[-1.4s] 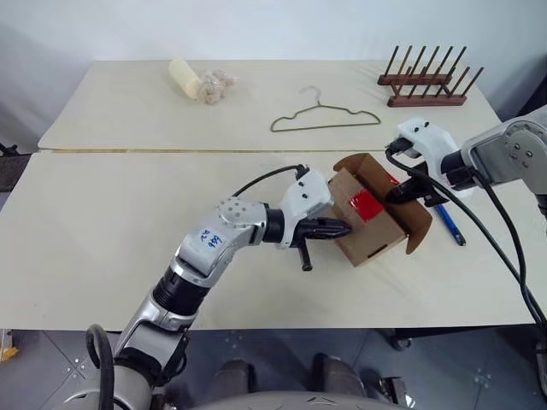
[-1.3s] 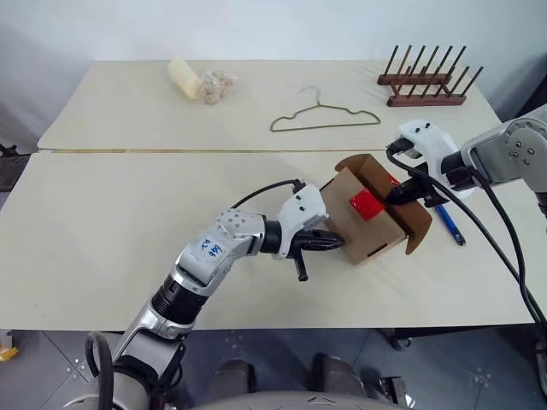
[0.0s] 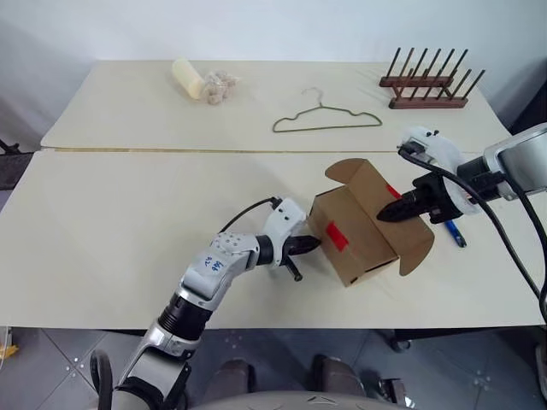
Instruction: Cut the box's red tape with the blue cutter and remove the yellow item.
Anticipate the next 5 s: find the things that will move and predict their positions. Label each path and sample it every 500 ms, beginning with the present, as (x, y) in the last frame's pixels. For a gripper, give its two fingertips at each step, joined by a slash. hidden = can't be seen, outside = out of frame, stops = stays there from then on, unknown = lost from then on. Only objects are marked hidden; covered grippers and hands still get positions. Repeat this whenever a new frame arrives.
cardboard box with red tape: (368, 222) (369, 222) (371, 221) (373, 221) (377, 221) (382, 221) (377, 223) (361, 228) (355, 226) stops
yellow and white plush toy: hidden hidden hidden hidden hidden (348, 238) (338, 241) (319, 244) (307, 244) stops
left gripper: (321, 243)/(320, 240) (343, 233)/(342, 229) (372, 218)/(370, 214) (392, 221)/(390, 218) (376, 231)/(374, 228) (360, 241)/(358, 238) (334, 252)/(332, 249) (302, 266)/(300, 262) (261, 264)/(251, 251) (206, 273)/(186, 247) (182, 277)/(170, 241)
right gripper: (376, 218)/(379, 214) (376, 218)/(379, 214) (377, 215)/(380, 212) (379, 213)/(382, 209) (386, 213)/(388, 209) (392, 213)/(395, 209) (396, 217)/(399, 214) (392, 228)/(394, 224) (385, 219)/(388, 216) (416, 198)/(426, 172) (408, 242)/(406, 192)

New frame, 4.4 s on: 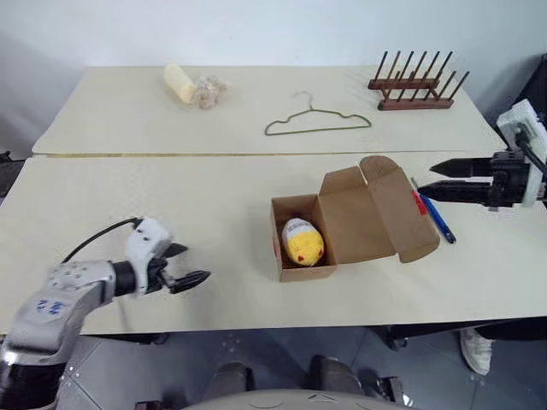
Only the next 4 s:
cardboard box with red tape: (351, 223) (354, 224) (352, 223) (357, 223) (362, 224) (354, 224) (346, 224) (344, 224) (339, 222)
yellow and white plush toy: (303, 243) (305, 243) (302, 243) (307, 242) (313, 240) (342, 192) (193, 192) (147, 220) (135, 230)
left gripper: (211, 272)/(189, 248) (187, 276)/(173, 242) (263, 260)/(259, 226) (312, 252)/(318, 224) (312, 249)/(315, 231) (341, 192)/(338, 181) (194, 193)/(186, 187) (156, 225)/(137, 214) (104, 260)/(67, 237)
right gripper: (417, 190)/(430, 168) (409, 233)/(410, 188) (411, 260)/(409, 205) (404, 271)/(409, 217) (398, 273)/(404, 219) (393, 259)/(405, 210) (333, 259)/(337, 206) (320, 247)/(324, 198) (338, 242)/(341, 193)

